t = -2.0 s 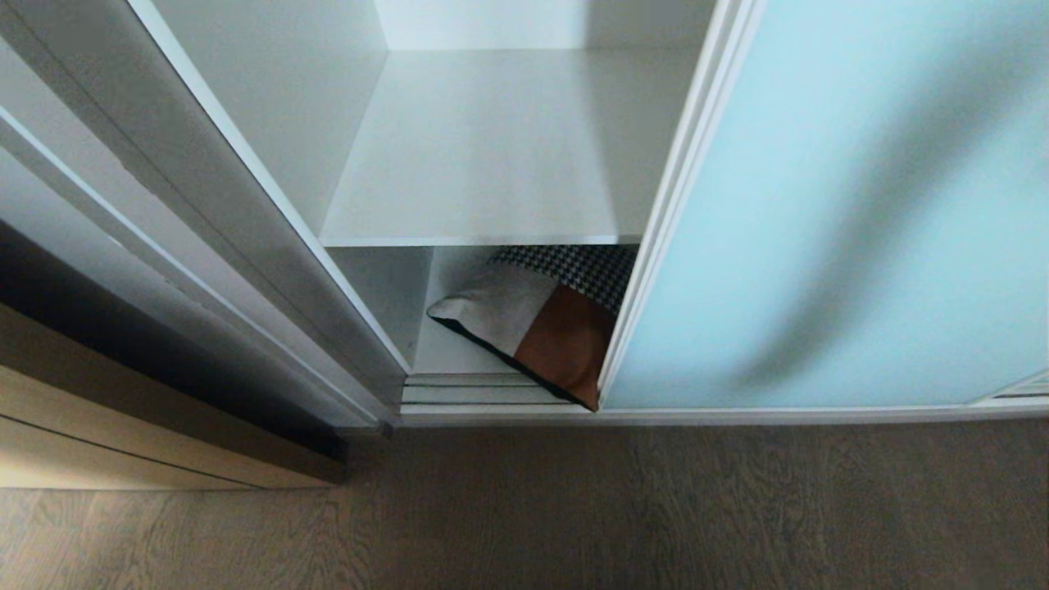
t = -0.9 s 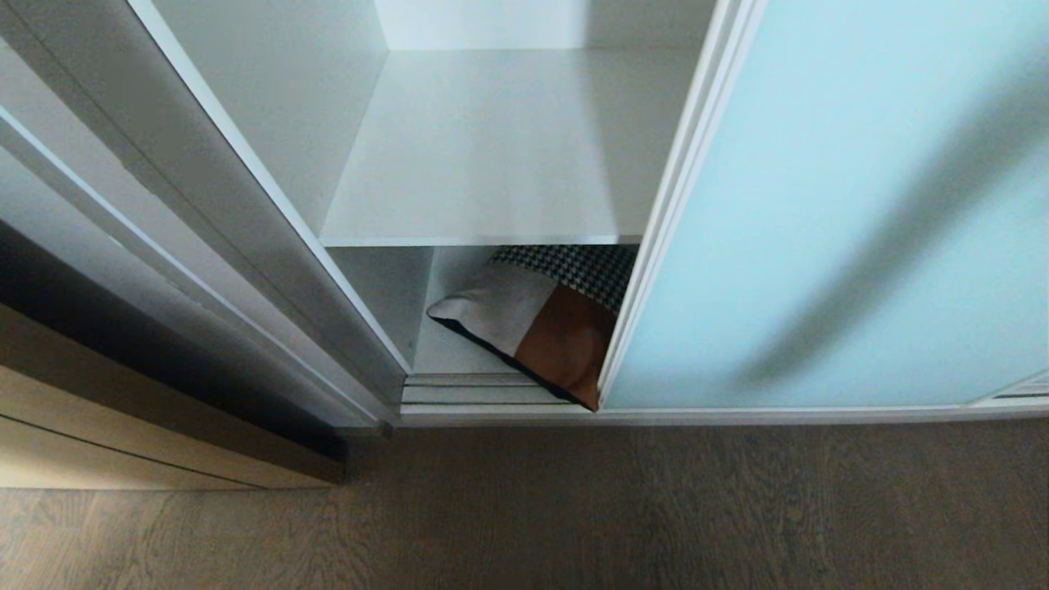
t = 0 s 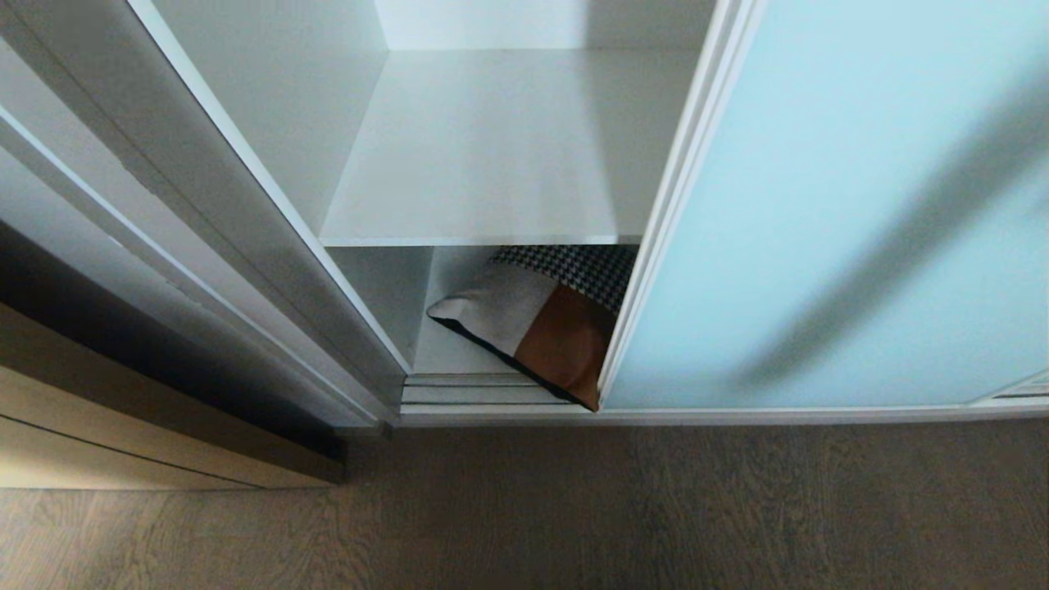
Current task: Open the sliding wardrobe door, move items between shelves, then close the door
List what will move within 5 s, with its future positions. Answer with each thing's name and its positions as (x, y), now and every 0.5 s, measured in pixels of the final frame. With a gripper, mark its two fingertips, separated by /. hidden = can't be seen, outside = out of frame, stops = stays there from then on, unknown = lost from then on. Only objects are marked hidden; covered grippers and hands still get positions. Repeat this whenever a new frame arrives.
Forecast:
light blue sliding wardrobe door: (849, 211) (847, 211) (839, 209) (830, 207) (821, 205) (821, 205) (821, 205) (821, 205) (819, 204) (813, 202) (805, 201)
robot's right gripper: outside outside outside (1006, 202)/(1007, 203) (1042, 203)/(1041, 204) outside/(1047, 239) (942, 223)/(942, 223) (863, 100)/(864, 100) (732, 100)/(733, 100) (680, 77)/(682, 77) (628, 77)/(630, 77)

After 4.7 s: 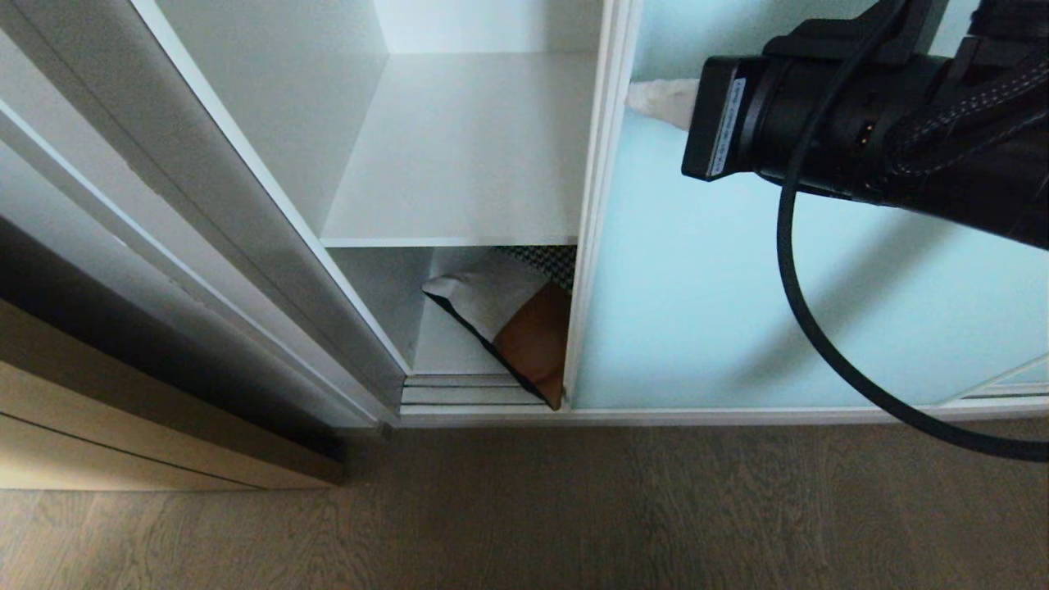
light blue sliding wardrobe door: (810, 202) (801, 200) (793, 199) (785, 198) (785, 198) (785, 198) (786, 198) (788, 198) (788, 198) (763, 194) (738, 190)
robot's right gripper: (660, 71)/(662, 71) (571, 94)/(573, 94) (442, 128)/(445, 127) (386, 113)/(389, 113) outside (582, 17)/(584, 17) (545, 58)/(548, 58) (584, 28)/(587, 28) (591, 41)/(593, 41) (570, 70)/(572, 70) (463, 91)/(466, 91)

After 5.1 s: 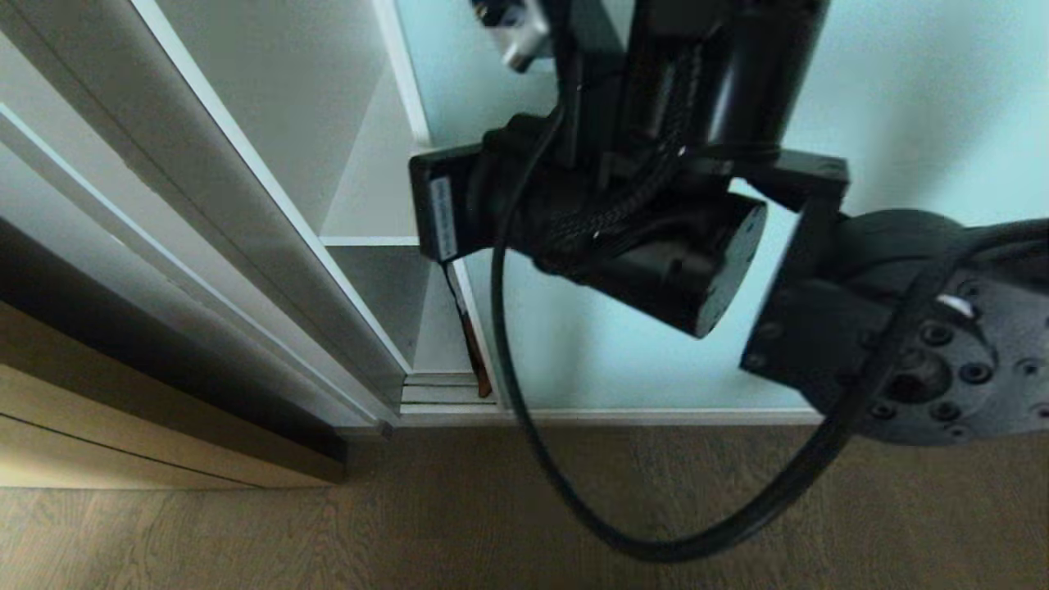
light blue sliding wardrobe door: (731, 188) (669, 179) (611, 171) (597, 170) (594, 169) (607, 171) stops
robot's right gripper: (424, 131)/(426, 131) (319, 218)/(322, 217) (411, 56)/(415, 56) outside outside outside outside outside outside outside outside

